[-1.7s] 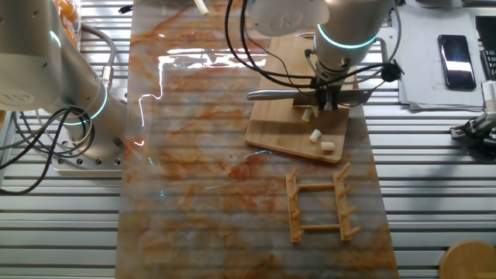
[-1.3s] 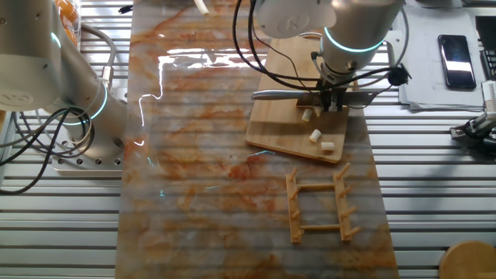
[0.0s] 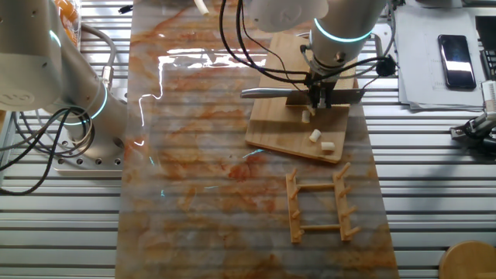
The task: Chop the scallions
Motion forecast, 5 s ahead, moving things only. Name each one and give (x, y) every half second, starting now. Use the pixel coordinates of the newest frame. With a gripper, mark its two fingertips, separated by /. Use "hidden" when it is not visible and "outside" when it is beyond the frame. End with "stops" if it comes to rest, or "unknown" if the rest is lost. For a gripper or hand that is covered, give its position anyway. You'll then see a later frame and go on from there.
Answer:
steel kitchen knife: (306, 96) (304, 97) (301, 97) (300, 98) (307, 100) (318, 98) (315, 99) (302, 102) (310, 101) (314, 100) (317, 100)
gripper: (312, 103)/(312, 103) (313, 103)/(313, 103) (307, 104)/(307, 104) (304, 105)/(304, 105) (318, 105)/(318, 105) (324, 105)/(324, 105) (314, 107)/(315, 108) (305, 109)/(305, 110) (313, 107)/(313, 107) (322, 106)/(322, 106) (318, 107)/(318, 108)

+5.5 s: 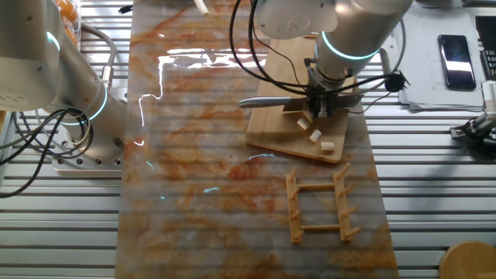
steel kitchen knife: (304, 102) (309, 103) (315, 103) (321, 101) (309, 103) (306, 103) (315, 101) (319, 100) (309, 102) (300, 105) (307, 105)
tapered white scallion piece: (308, 116) (311, 117) (315, 117) (320, 115) (312, 117) (312, 118) (318, 116) (321, 115) (314, 116) (310, 117) (316, 118)
gripper: (309, 110)/(309, 110) (311, 109)/(311, 110) (324, 107)/(324, 108) (325, 107)/(325, 108) (314, 111)/(314, 111) (320, 109)/(320, 110) (331, 106)/(331, 106) (323, 107)/(323, 108) (310, 110)/(310, 110) (307, 111)/(307, 112) (316, 111)/(316, 111)

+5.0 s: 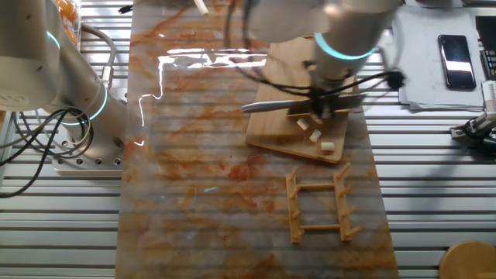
steel kitchen knife: (307, 105) (319, 105) (318, 106) (315, 106) (311, 107) (307, 107) (310, 110) (311, 109) (308, 99) (307, 92) (305, 87)
gripper: (316, 111)/(316, 111) (327, 112)/(327, 112) (326, 112)/(326, 113) (318, 113)/(318, 113) (314, 114)/(314, 114) (315, 113)/(315, 114) (319, 113)/(319, 114) (319, 114)/(319, 114) (316, 105)/(316, 105) (315, 99)/(315, 99) (315, 95)/(315, 95)

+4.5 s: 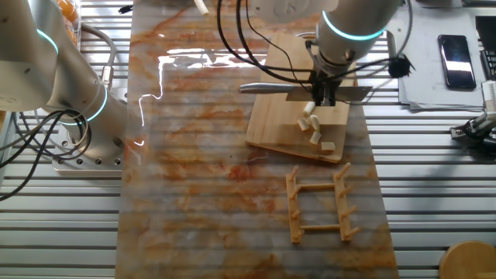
gripper: (315, 99)/(315, 99) (315, 95)/(315, 95) (310, 89)/(310, 90) (310, 88)/(310, 88) (307, 88)/(307, 89) (307, 89)/(307, 89) (307, 92)/(307, 92) (309, 92)/(309, 92) (311, 88)/(311, 88) stops

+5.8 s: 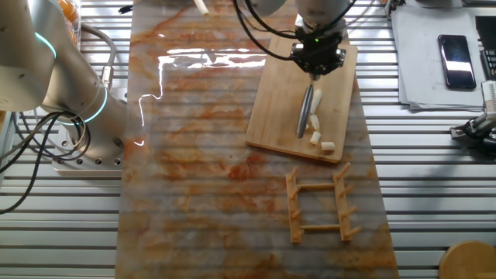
steel kitchen knife: (313, 80) (318, 79) (324, 79) (329, 81) (328, 82) (330, 84) stops
gripper: (314, 79)/(315, 79) (319, 75)/(319, 75) (328, 78)/(328, 78) stops

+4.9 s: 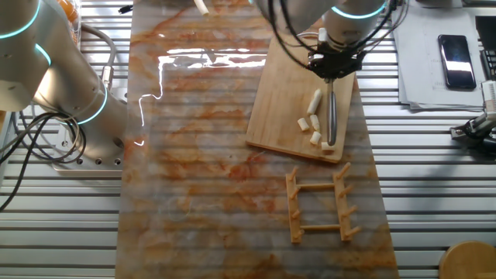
steel kitchen knife: (330, 87) (330, 87) (332, 86) (331, 85) (329, 83) (328, 81) (325, 78) (325, 76) (324, 76) (322, 78) (322, 81)
gripper: (328, 80)/(328, 80) (328, 81)/(328, 81) (328, 81)/(329, 81) (327, 80)/(327, 80) (325, 76)/(325, 76) (323, 73)/(323, 73) (321, 69)/(322, 69) (320, 68)/(321, 68) (321, 70)/(321, 70) (324, 75)/(324, 75) (326, 81)/(327, 81)

